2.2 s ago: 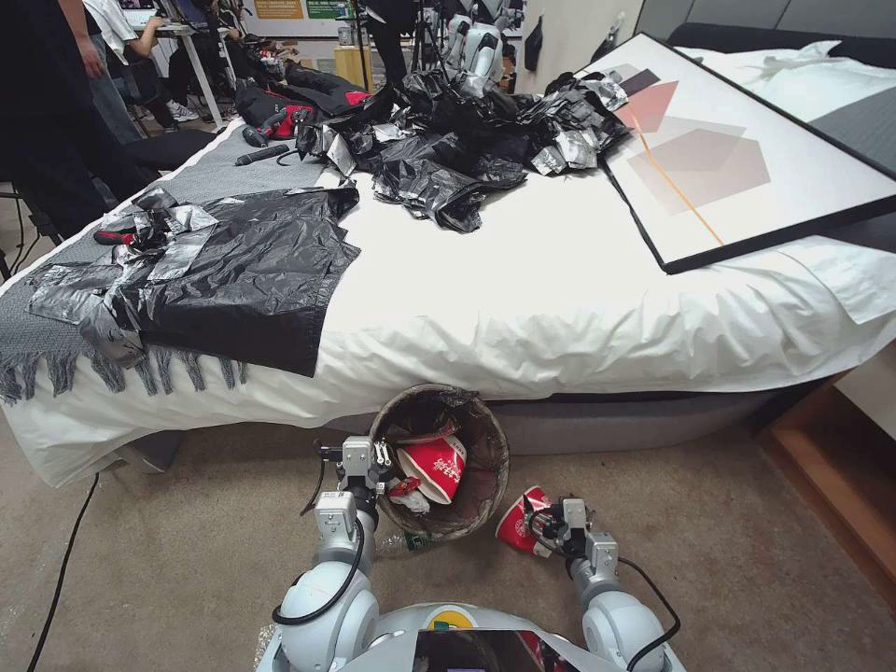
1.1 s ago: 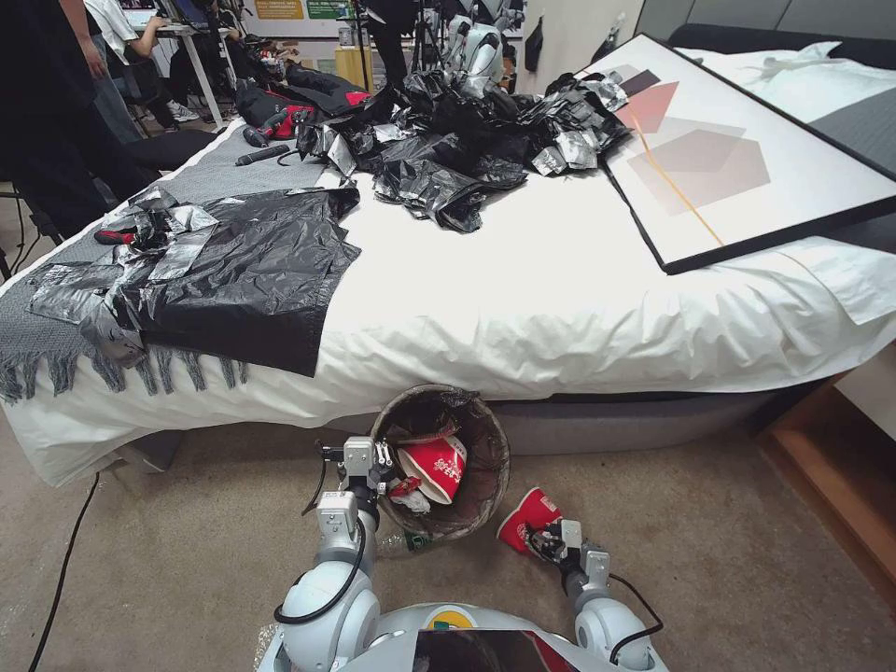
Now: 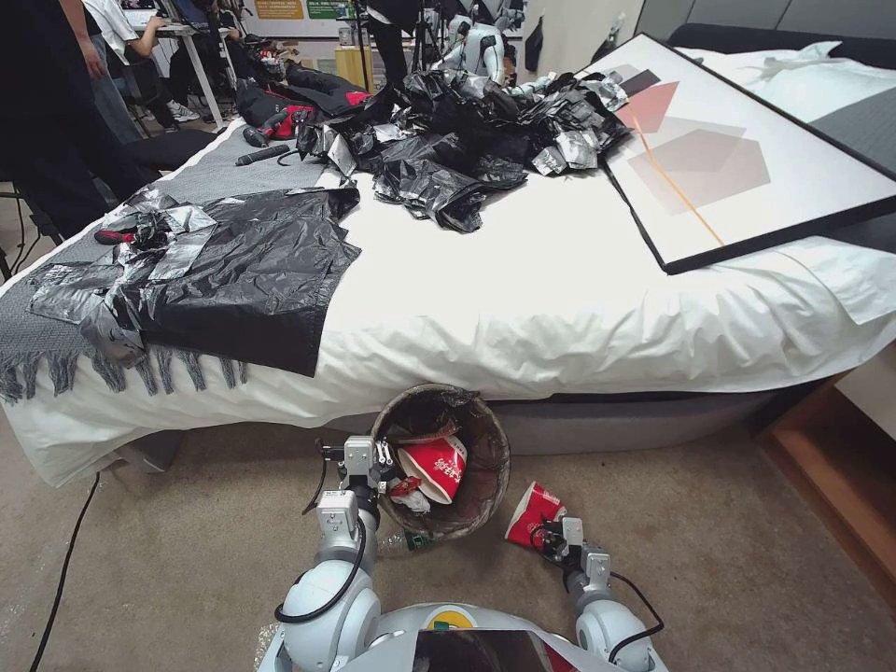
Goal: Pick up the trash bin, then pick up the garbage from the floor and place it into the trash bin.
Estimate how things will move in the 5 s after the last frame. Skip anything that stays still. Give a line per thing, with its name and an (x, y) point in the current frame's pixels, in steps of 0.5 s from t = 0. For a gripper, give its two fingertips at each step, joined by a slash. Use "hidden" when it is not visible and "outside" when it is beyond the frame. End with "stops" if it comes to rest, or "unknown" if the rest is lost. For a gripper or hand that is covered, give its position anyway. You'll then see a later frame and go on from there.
red paper noodle cup: (536, 518) (550, 494) (564, 471) (566, 451) (521, 444) (475, 438) (446, 444) (440, 470) stops
robot's right gripper: (552, 529)/(543, 529) (554, 526)/(546, 526) (571, 486)/(570, 486) (593, 432)/(591, 432) (581, 385)/(579, 386) (480, 390)/(479, 391) (457, 424)/(455, 425) (466, 424)/(443, 439) (483, 419)/(437, 449) (484, 417)/(437, 447) (528, 382)/(469, 409)

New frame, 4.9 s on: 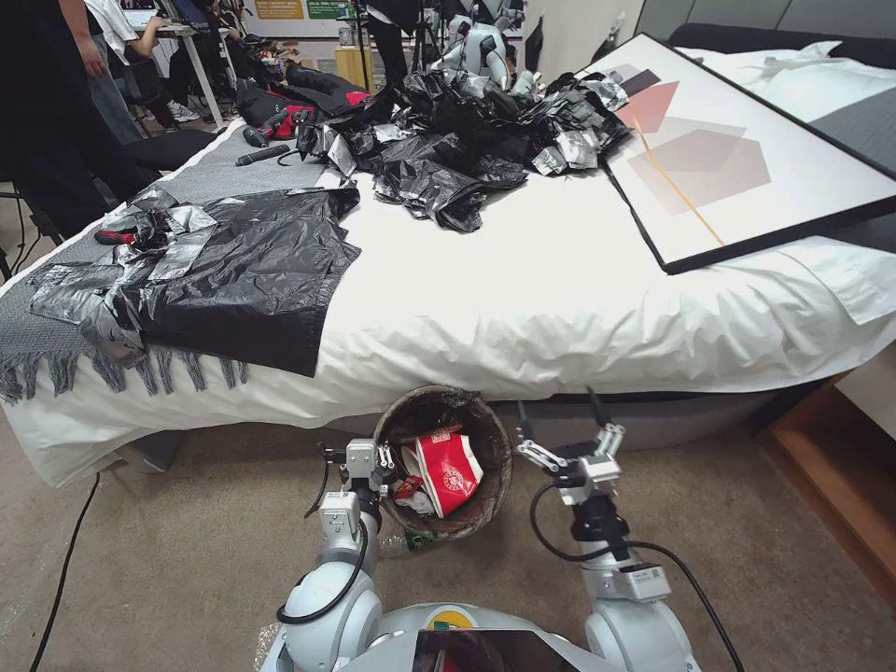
clear plastic bottle with green label: (403, 540) (403, 540) (417, 540) (454, 540) (500, 545) (532, 557) stops
robot's right gripper: (509, 390)/(454, 420) (602, 408)/(538, 415) (595, 404)/(534, 410) (594, 404)/(533, 411) (593, 403)/(532, 410) (592, 402)/(531, 409) (575, 428)/(522, 445) (564, 485)/(523, 515) (571, 529)/(539, 567) (569, 539)/(540, 578) (559, 537)/(530, 575)

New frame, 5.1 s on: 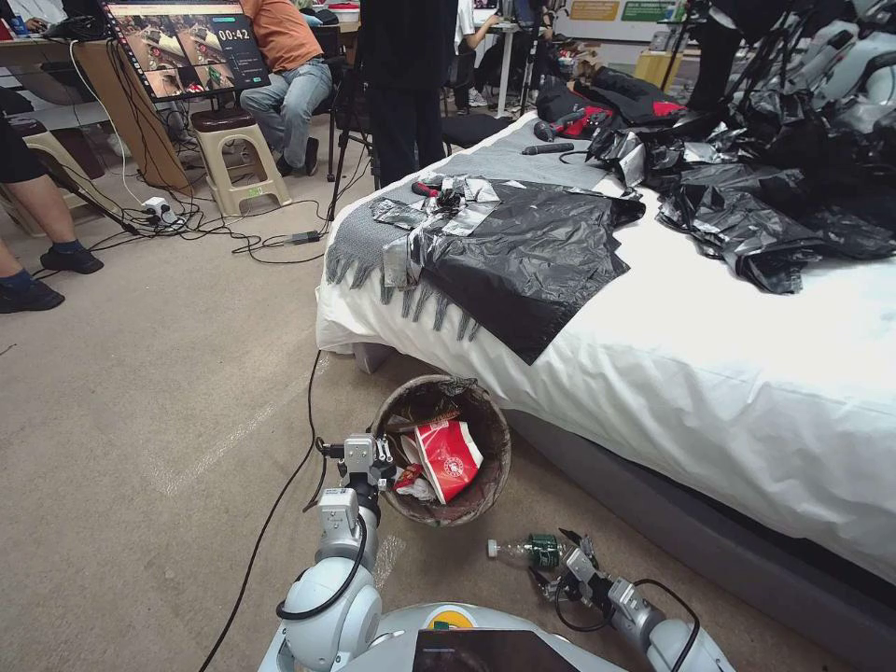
clear plastic bottle with green label: (531, 552) (528, 544) (525, 539) (524, 524) (524, 501) (527, 471) (530, 441) (533, 410) (489, 407) (444, 405) (435, 431)
robot's right gripper: (558, 535)/(530, 573) (553, 535)/(529, 569) (544, 543)/(533, 558) (539, 531)/(527, 545) (542, 511)/(526, 523) (557, 503)/(540, 513) (573, 483)/(554, 491) (557, 430)/(534, 442) (499, 397)/(478, 413) (471, 415)/(451, 431) (465, 435)/(445, 450)

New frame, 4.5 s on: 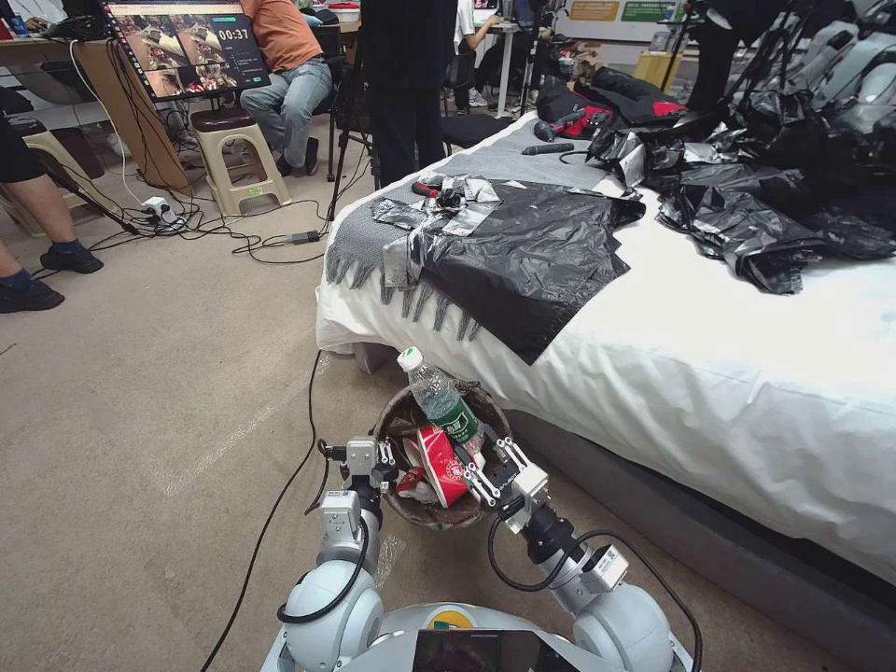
clear plastic bottle with green label: (444, 405) (435, 431) (427, 458) (419, 484) (415, 483) (413, 480) (413, 478) stops
robot's right gripper: (471, 415)/(451, 431) (465, 435)/(445, 450) (482, 435)/(437, 471) (484, 432)/(437, 470) (535, 372)/(475, 402) (593, 389)/(528, 398) stops

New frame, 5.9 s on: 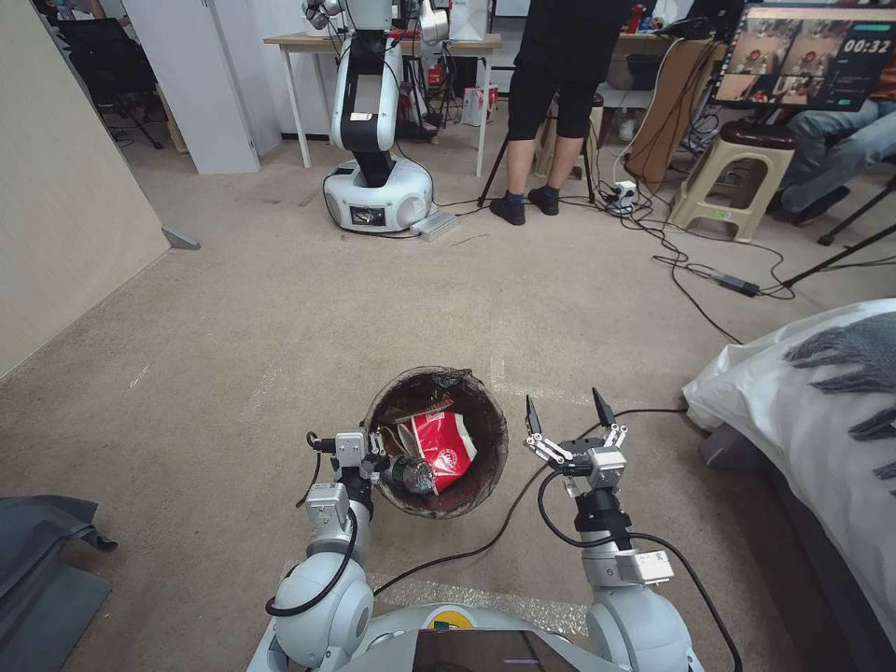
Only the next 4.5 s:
trash bin with dark liner: (435, 442) (427, 456) (419, 469) (414, 473) (412, 471) stops
red paper noodle cup: (441, 449) (436, 466) (430, 483) (428, 486) (427, 480) stops
clear plastic bottle with green label: (412, 473) (408, 488) (405, 504) (403, 506) (402, 500) stops
robot's left gripper: (377, 412)/(379, 412) (382, 444)/(384, 444) (370, 454)/(372, 454) (364, 453)/(365, 453) (360, 458)/(365, 457) (351, 460)/(381, 452) (344, 445)/(391, 434) (334, 388)/(388, 390) (307, 387)/(367, 388) (307, 387)/(367, 389)

